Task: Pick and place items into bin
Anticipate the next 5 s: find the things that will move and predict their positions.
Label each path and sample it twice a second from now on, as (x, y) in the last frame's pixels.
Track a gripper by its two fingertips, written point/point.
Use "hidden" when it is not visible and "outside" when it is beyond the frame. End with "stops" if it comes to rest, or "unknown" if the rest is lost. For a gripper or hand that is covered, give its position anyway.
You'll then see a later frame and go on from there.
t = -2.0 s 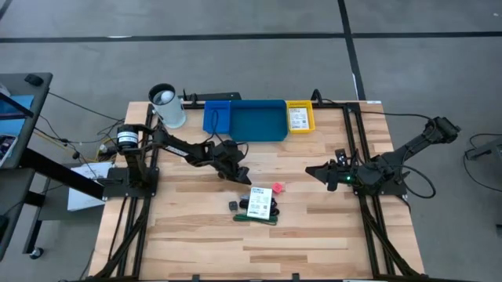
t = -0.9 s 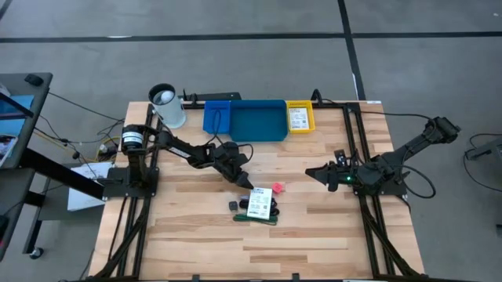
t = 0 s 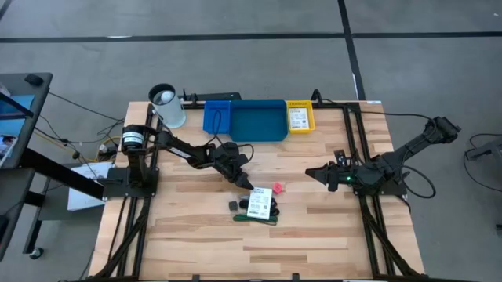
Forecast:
robot's right gripper: (305, 172)/(306, 171) (305, 172)/(306, 171) (305, 172)/(306, 171) (306, 186)/(306, 184) (299, 202)/(300, 199) (287, 209)/(289, 206) (280, 213)/(281, 210) (281, 208)/(283, 205) stops

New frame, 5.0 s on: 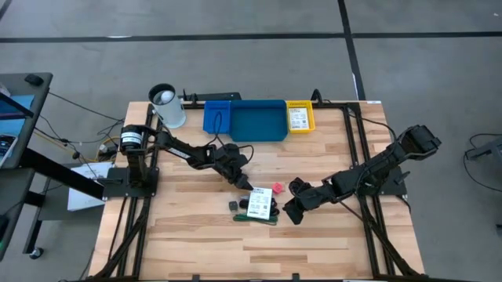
robot's right gripper: (283, 209)/(285, 206) (283, 209)/(284, 207) (276, 209)/(278, 206) (273, 212)/(275, 209) stops

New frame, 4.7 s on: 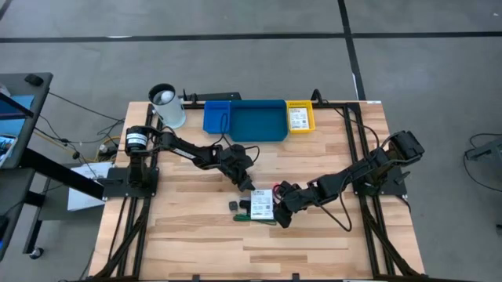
robot's right gripper: (273, 212)/(275, 209) (275, 215)/(276, 212) (282, 215)/(282, 211) (279, 214)/(279, 212) (291, 214)/(292, 210) (283, 221)/(289, 214) (274, 219)/(281, 216) (272, 212)/(281, 210) (271, 214)/(280, 212) (266, 211)/(274, 209) (266, 211)/(274, 210)

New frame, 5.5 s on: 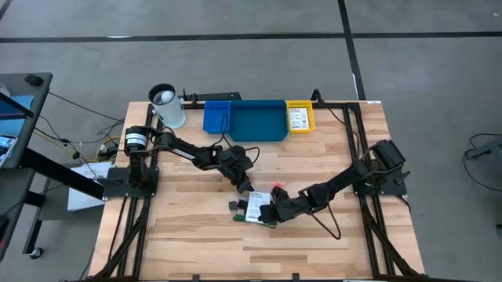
white-labeled hard drive: (258, 208) (258, 203) (258, 199) (261, 188) (279, 152) (298, 117) (301, 112) (300, 113) stops
robot's left gripper: (252, 189)/(252, 189) (252, 189)/(253, 189) (252, 190)/(252, 190) (252, 186)/(252, 186) (253, 173)/(253, 173) (247, 161)/(247, 161) (236, 147)/(236, 147) (229, 140)/(229, 140) stops
robot's right gripper: (258, 219)/(264, 219) (259, 219)/(260, 219) (260, 218)/(261, 217) (263, 202)/(263, 201) (278, 160)/(279, 159) (303, 121)/(303, 121) (303, 120)/(304, 120) (303, 123)/(304, 123) (303, 121)/(305, 121) (302, 120)/(306, 121) (301, 117)/(306, 118)

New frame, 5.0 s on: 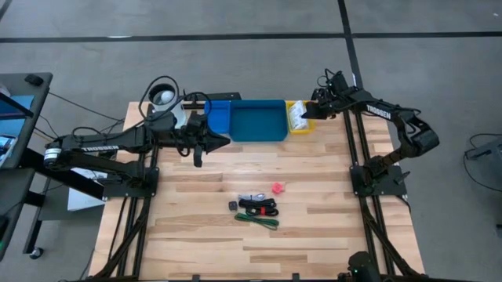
robot's right gripper: (301, 117)/(306, 118) (301, 112)/(305, 112) (316, 101)/(323, 97) (304, 140)/(308, 137) (291, 166)/(293, 160) (286, 176)/(289, 169) (287, 189)/(290, 183) (280, 202)/(285, 193) (276, 200)/(282, 191) (278, 198)/(284, 189) (277, 195)/(284, 187)

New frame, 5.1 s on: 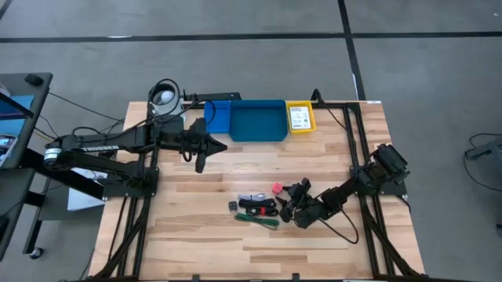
small pink piece: (277, 188) (277, 188) (278, 188) (276, 187) (271, 182) (265, 176) (259, 171) (256, 168) (253, 164) (253, 167) (253, 169)
robot's left gripper: (226, 147)/(226, 147) (226, 147)/(226, 147) (226, 146)/(226, 147) (226, 146)/(226, 147) (226, 146)/(226, 147) (229, 144)/(229, 144) (240, 154)/(241, 158) (246, 158)/(244, 166) (253, 159)/(252, 168) stops
robot's right gripper: (277, 195)/(284, 186) (276, 194)/(282, 185) (275, 191)/(281, 184) (274, 191)/(279, 185) (270, 190)/(274, 185) (262, 184)/(265, 179) (257, 173)/(261, 167) (256, 165)/(260, 159) (250, 168)/(253, 161) (250, 173)/(253, 166) (250, 175)/(253, 167)

